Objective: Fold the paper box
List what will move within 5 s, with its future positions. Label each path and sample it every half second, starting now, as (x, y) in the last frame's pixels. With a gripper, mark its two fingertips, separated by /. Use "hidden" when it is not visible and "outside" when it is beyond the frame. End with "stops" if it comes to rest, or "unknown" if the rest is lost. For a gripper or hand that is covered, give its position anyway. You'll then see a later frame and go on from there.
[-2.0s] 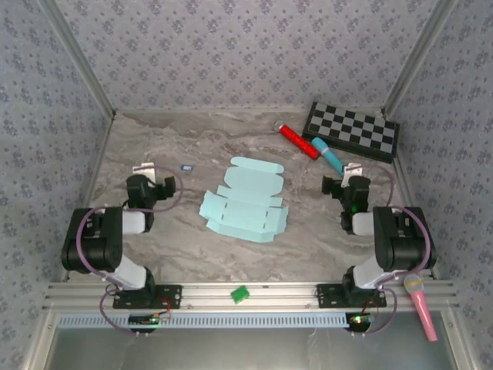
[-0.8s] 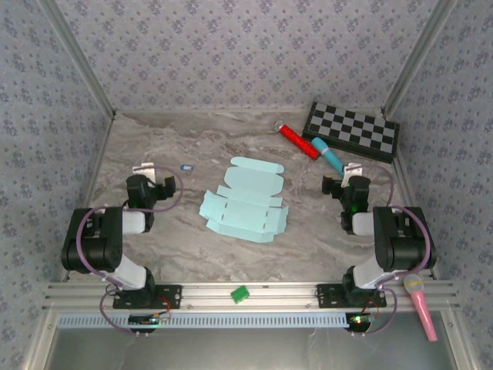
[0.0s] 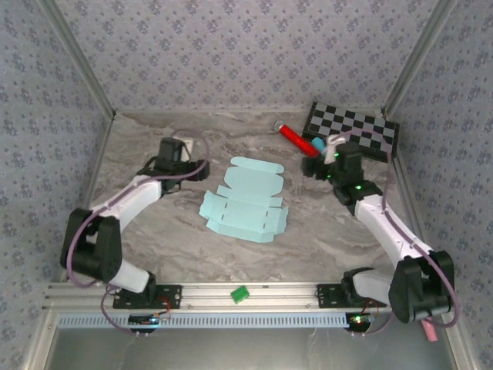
robot's left gripper: (185, 166)/(204, 166) (241, 169)/(242, 170) (241, 176)/(242, 176) (229, 188)/(229, 188) (238, 215)/(239, 215) (232, 203)/(234, 203) (225, 198)/(226, 198) (229, 216)/(230, 216) (223, 180)/(231, 180) (221, 161)/(232, 161) (225, 161)/(236, 162)
robot's right gripper: (307, 160)/(330, 159) (255, 204)/(259, 203) (253, 215)/(255, 214) (269, 205)/(271, 205) (265, 183)/(266, 183) (260, 177)/(262, 177) (272, 186)/(274, 186) (255, 181)/(256, 181) (252, 177)/(254, 177) (257, 182)/(257, 182) (257, 182)/(257, 182)

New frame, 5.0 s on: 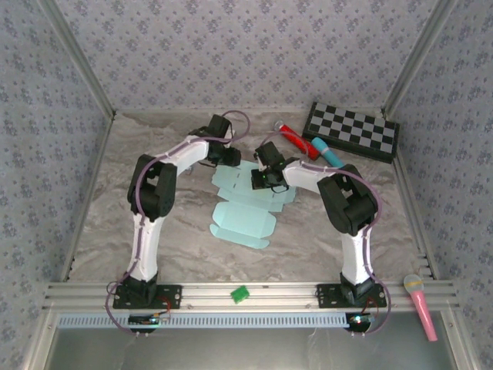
robot's left gripper: (225, 161)/(236, 162) (231, 163)/(242, 164) (240, 163)/(245, 164) (244, 165)/(251, 166) (231, 156)/(241, 157) (209, 187)/(222, 188) (216, 189)/(229, 188) (218, 192)/(229, 191) (223, 192)/(233, 192) (230, 196)/(238, 197) (225, 188)/(235, 189)

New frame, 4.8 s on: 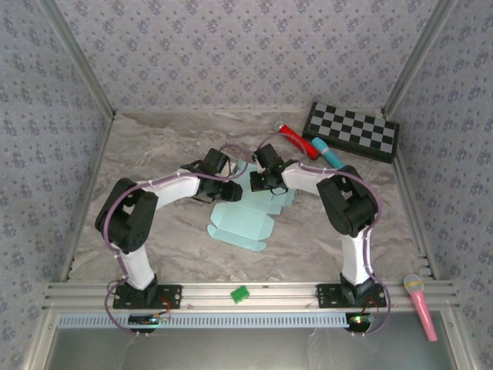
robot's left gripper: (229, 195)/(238, 196) (219, 182)/(229, 182) (240, 170)/(240, 170) (258, 167)/(258, 167) stops
robot's right gripper: (256, 184)/(256, 184) (257, 176)/(257, 176) (272, 169)/(274, 169) (282, 167)/(291, 168) (285, 171)/(295, 172) (281, 173)/(289, 174) (269, 170)/(275, 170) (278, 179)/(287, 179) (281, 210)/(290, 211) (274, 207)/(283, 208) (263, 203)/(270, 204)

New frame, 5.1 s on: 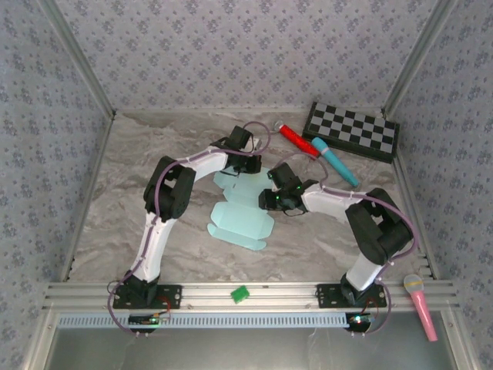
light blue paper box blank: (249, 203) (245, 203) (246, 203) (246, 203) (244, 201) (243, 199) (242, 197) (244, 199) (242, 200) (242, 196) (244, 190)
robot's left gripper: (258, 170)/(258, 170) (257, 163)/(265, 164) (244, 185)/(244, 185) (232, 210)/(233, 210) (234, 210)/(234, 210) (234, 210)/(234, 210) (232, 208)/(235, 208) (198, 181)/(212, 180) (183, 177)/(195, 173) (192, 173)/(202, 170) (199, 164)/(209, 161)
robot's right gripper: (262, 203)/(270, 203) (275, 188)/(283, 189) (273, 165)/(283, 164) (264, 169)/(274, 165) (261, 172)/(271, 169) (264, 171)/(269, 169) (266, 169)/(266, 169) (261, 166)/(261, 166) (253, 168)/(253, 168) (252, 166)/(252, 165) (251, 157)/(251, 157)

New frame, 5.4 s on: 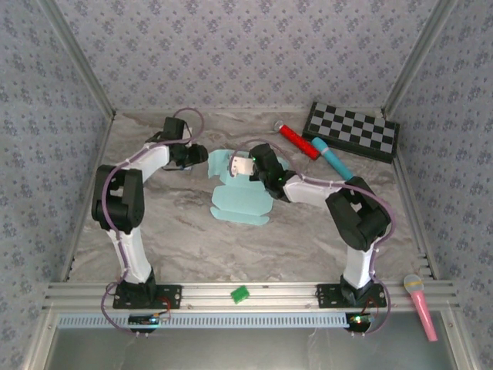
robot's left gripper: (196, 161)/(205, 158) (199, 163)/(207, 160) (208, 169)/(215, 167) (212, 175)/(220, 174) (218, 174)/(225, 174) (217, 184)/(226, 184) (214, 181)/(223, 182) (211, 176)/(220, 178) (217, 171)/(224, 174) (219, 169)/(226, 171) (221, 168)/(222, 169)
robot's right gripper: (252, 156)/(252, 155) (250, 161)/(250, 161) (250, 161)/(250, 161) (250, 161)/(250, 161) (250, 162)/(250, 161) (247, 164)/(247, 164) (246, 166)/(246, 166) stops

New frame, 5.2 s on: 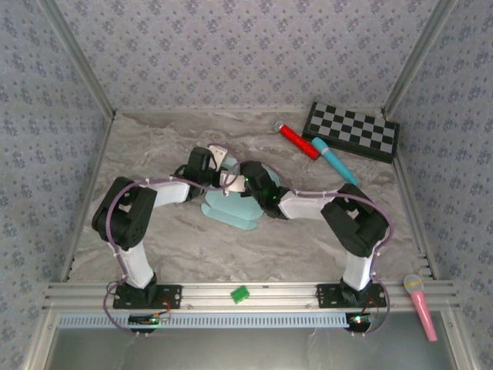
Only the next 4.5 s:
light blue paper box blank: (240, 191) (237, 190) (234, 189) (233, 190) stops
robot's left gripper: (222, 169)/(224, 170) (214, 165)/(215, 165) (211, 168)/(213, 168) (212, 168)/(214, 168) (212, 169)/(214, 169) (208, 170)/(210, 170) (208, 171)/(209, 171) (206, 171)/(208, 171) (205, 177)/(206, 178) (204, 179)/(205, 179)
robot's right gripper: (240, 175)/(242, 164) (253, 158)/(264, 144) (290, 163)/(303, 157) (274, 176)/(284, 170) (260, 180)/(269, 173) (255, 182)/(263, 176) (250, 183)/(258, 176) (244, 175)/(253, 170) (244, 176)/(251, 172) (245, 172)/(250, 169)

